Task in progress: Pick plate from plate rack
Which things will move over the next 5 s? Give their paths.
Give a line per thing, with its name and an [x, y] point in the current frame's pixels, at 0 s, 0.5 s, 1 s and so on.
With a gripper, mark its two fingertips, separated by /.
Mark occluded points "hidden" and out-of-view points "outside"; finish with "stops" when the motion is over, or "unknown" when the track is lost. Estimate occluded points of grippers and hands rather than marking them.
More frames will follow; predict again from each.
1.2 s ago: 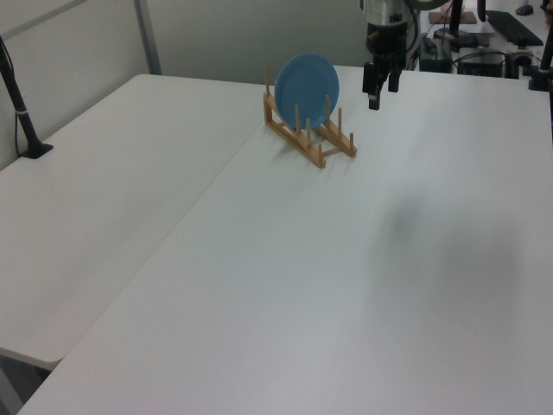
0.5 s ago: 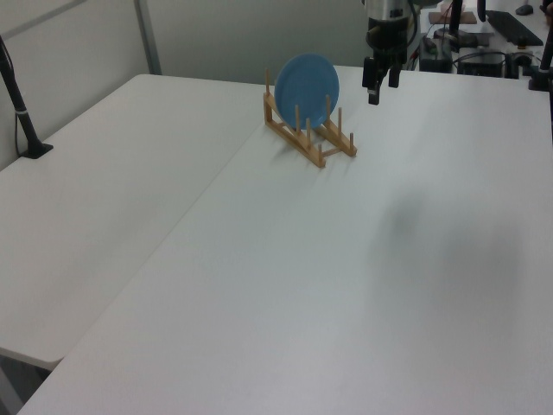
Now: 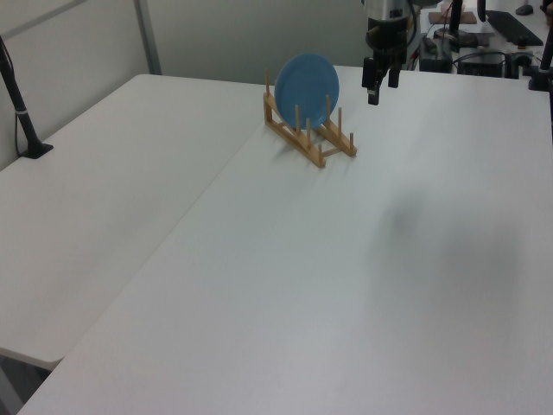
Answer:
blue plate: [307, 92] [307, 92] [307, 92] [307, 92] [307, 92] [307, 92] [307, 92] [307, 92] [307, 92] [308, 89] [306, 79]
gripper: [392, 88]/[374, 104] [392, 91]/[375, 107] [384, 88]/[368, 104] [347, 47]/[332, 67] [329, 37]/[319, 63] [329, 35]/[319, 60] [326, 41]/[318, 65] [321, 45]/[317, 62] [320, 53]/[318, 66] [320, 54]/[320, 56] [320, 49]/[320, 51]

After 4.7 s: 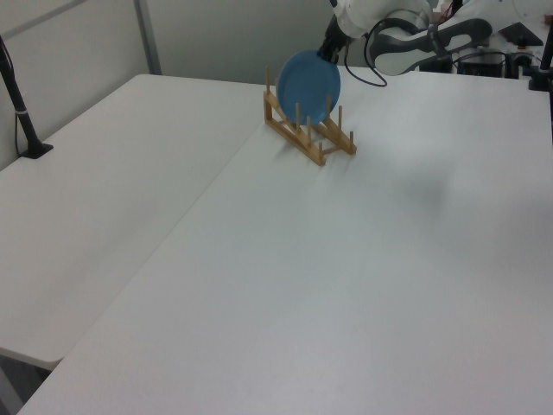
blue plate: [308, 87] [304, 70] [297, 40] [287, 70] [316, 138] [372, 184] [384, 198] stops
gripper: [321, 53]/[321, 55] [318, 33]/[318, 35] outside [307, 40]/[306, 42] [330, 116]/[330, 117] [384, 156]/[383, 156] [399, 173]/[398, 175] [403, 168]/[401, 178] [406, 80]/[399, 95] [419, 64]/[409, 80] [421, 62]/[410, 78]

